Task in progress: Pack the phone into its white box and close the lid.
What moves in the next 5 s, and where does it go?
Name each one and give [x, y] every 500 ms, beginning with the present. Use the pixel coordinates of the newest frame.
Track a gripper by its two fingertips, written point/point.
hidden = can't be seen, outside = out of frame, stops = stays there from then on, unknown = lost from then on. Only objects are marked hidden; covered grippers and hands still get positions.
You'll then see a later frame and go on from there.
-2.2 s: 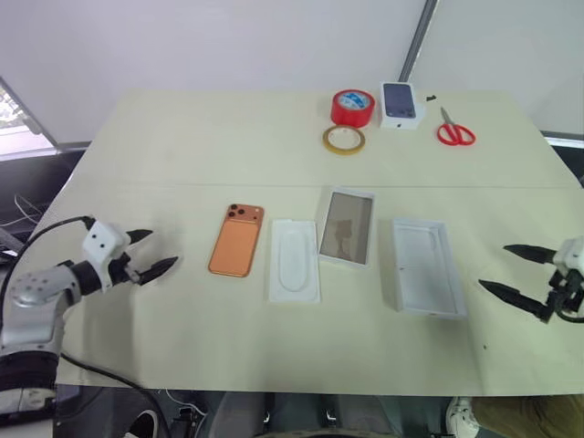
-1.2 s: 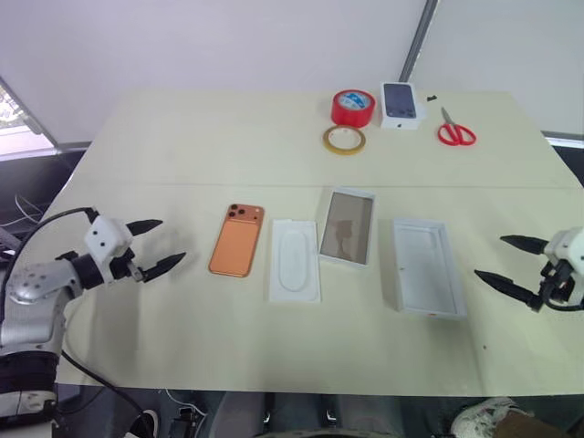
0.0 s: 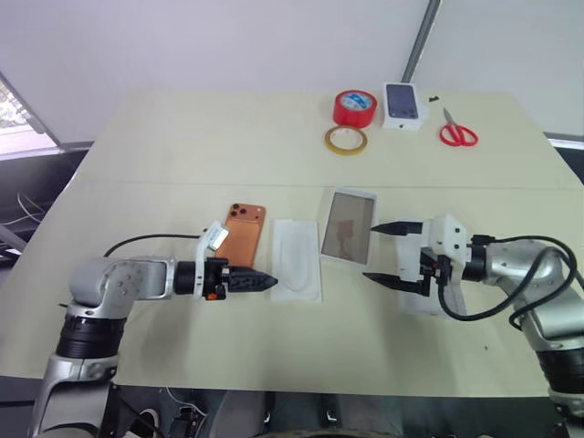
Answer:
white insert tray: [295, 261] [298, 259] [297, 249] [287, 226] [293, 208] [310, 215] [319, 234] [324, 245] stops
white box base with brown interior: [347, 227] [349, 227] [352, 227] [352, 230] [342, 239] [327, 248] [326, 248] stops
left gripper: [273, 278]/[278, 281] [285, 277]/[290, 276] [278, 268]/[281, 268] [270, 244]/[273, 243] [276, 228]/[279, 226] [292, 233]/[295, 231] [301, 241]/[306, 239] [278, 231]/[287, 235] [229, 202]/[246, 218] [220, 192]/[239, 207] [221, 191]/[239, 205]
right gripper: [370, 229]/[362, 273] [368, 229]/[359, 272] [355, 233]/[347, 276] [336, 251]/[332, 279] [324, 265]/[322, 278] [323, 260]/[320, 292] [351, 239]/[343, 267] [343, 229]/[337, 245] [308, 238]/[308, 240] [316, 247]/[316, 250] [316, 250]/[316, 253]

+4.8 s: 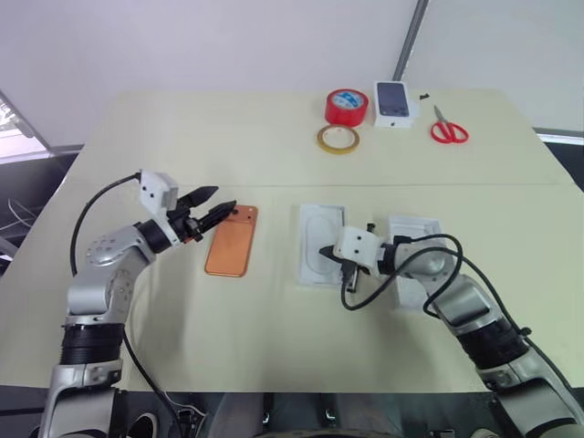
orange phone: [230, 240] [230, 240] [230, 240] [230, 240] [234, 238] [231, 236] [229, 234] [228, 231] [233, 220] [238, 216] [251, 212]
white insert tray: [322, 245] [322, 245] [322, 245] [322, 245] [322, 245] [322, 245] [322, 245] [322, 245] [322, 245] [321, 244] [303, 238]
white box base with brown interior: [322, 246] [322, 246] [322, 246] [322, 246] [322, 246] [322, 246] [322, 246] [322, 246] [322, 246] [321, 246] [303, 239]
left gripper: [219, 187]/[237, 202] [224, 198]/[241, 210] [209, 224]/[214, 221] [210, 244]/[220, 239] [222, 243]/[234, 238] [225, 243]/[234, 239] [229, 243]/[235, 240] [232, 240]/[236, 237] [238, 229]/[242, 225] [244, 225]/[248, 222] [257, 221]/[261, 218]
right gripper: [319, 249]/[319, 252] [312, 252]/[312, 255] [255, 207]/[255, 210] [250, 234]/[250, 237] [253, 234]/[253, 237] [252, 231]/[252, 235] [251, 229]/[251, 233] [258, 229]/[259, 235] [296, 260]/[297, 280] [313, 277]/[314, 288] [298, 273]/[298, 279]

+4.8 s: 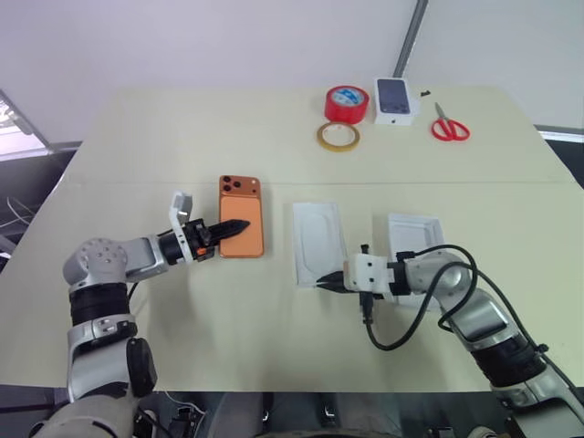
orange phone: [241, 216] [266, 204] [269, 210] [274, 230] [276, 230] [279, 231] [294, 234] [343, 250] [375, 260] [371, 260] [368, 260]
white insert tray: [319, 243] [278, 230] [276, 232] [276, 232] [276, 232] [279, 232] [294, 235] [343, 250] [375, 261] [372, 261] [368, 261]
white box base with brown interior: [319, 245] [278, 232] [276, 234] [276, 234] [276, 234] [279, 234] [294, 236] [343, 251] [375, 262] [372, 262] [368, 262]
white box lid with orange phone picture: [422, 262] [422, 262] [422, 262] [422, 262] [422, 262] [425, 263] [431, 267] [452, 275] [467, 280] stops
left gripper: [246, 225]/[251, 223] [272, 214]/[276, 212] [274, 220]/[278, 217] [271, 231]/[283, 224] [264, 230]/[273, 225] [256, 231]/[260, 230] [267, 233]/[268, 235] [315, 248]/[317, 251] [346, 258]/[348, 261] [343, 254]/[344, 256] [339, 250]/[340, 252]
right gripper: [316, 281]/[316, 286] [272, 261]/[271, 269] [320, 229]/[316, 265] [317, 223]/[309, 258] [311, 222]/[304, 257] [308, 224]/[306, 239] [319, 231]/[319, 234] [367, 245]/[368, 248] [399, 256]/[400, 259] [398, 266]/[398, 269] [396, 276]/[396, 279]

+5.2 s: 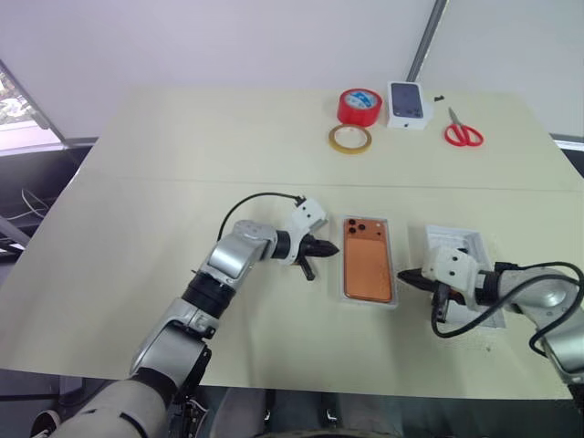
white box lid with orange phone picture: [464, 276] [470, 277] [476, 278] [481, 278] [479, 276] [476, 274] [473, 273] [433, 231] [369, 203] [322, 230] [321, 238]
left gripper: [339, 249]/[339, 251] [315, 237]/[318, 254] [292, 226]/[297, 257] [273, 216]/[279, 260] [275, 223]/[281, 268] [277, 230]/[283, 275] [277, 235]/[285, 281] [278, 229]/[287, 273] [278, 215]/[292, 254] [283, 213]/[297, 241] [300, 233]/[306, 245]
right gripper: [398, 273]/[397, 276] [420, 272]/[408, 282] [442, 272]/[420, 288] [472, 279]/[438, 299] [465, 281]/[442, 294] [459, 282]/[445, 290] [452, 283]/[446, 286] [417, 241]/[413, 241] [358, 215]/[355, 212] [319, 241]/[315, 238] [318, 242]/[314, 239]

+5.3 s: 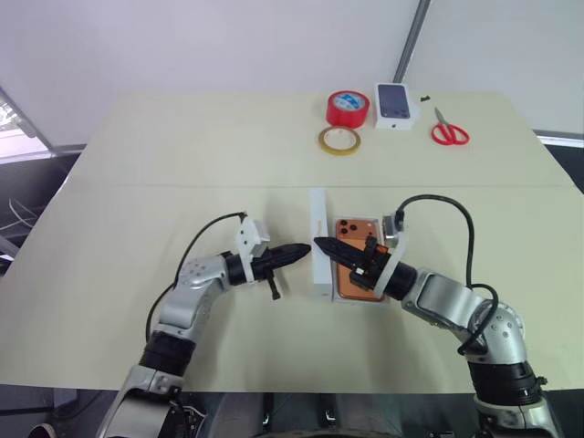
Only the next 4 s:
white box lid with orange phone picture: [320, 244] [335, 247] [350, 252] [363, 254] [367, 258] [364, 262] [360, 262] [358, 264] [362, 266]
left gripper: [310, 245]/[311, 248] [318, 238]/[319, 241] [324, 233]/[326, 235] [329, 234]/[331, 237] [334, 240]/[336, 242] [333, 228]/[335, 230] [361, 228]/[363, 230] [342, 220]/[351, 237] [287, 191]/[304, 224]
right gripper: [318, 243]/[314, 239] [353, 239]/[350, 238] [396, 238]/[394, 240] [397, 233]/[395, 235] [392, 241]/[390, 243] [395, 243]/[393, 245] [373, 272]/[372, 274] [375, 264]/[365, 277] [413, 226]/[386, 257]

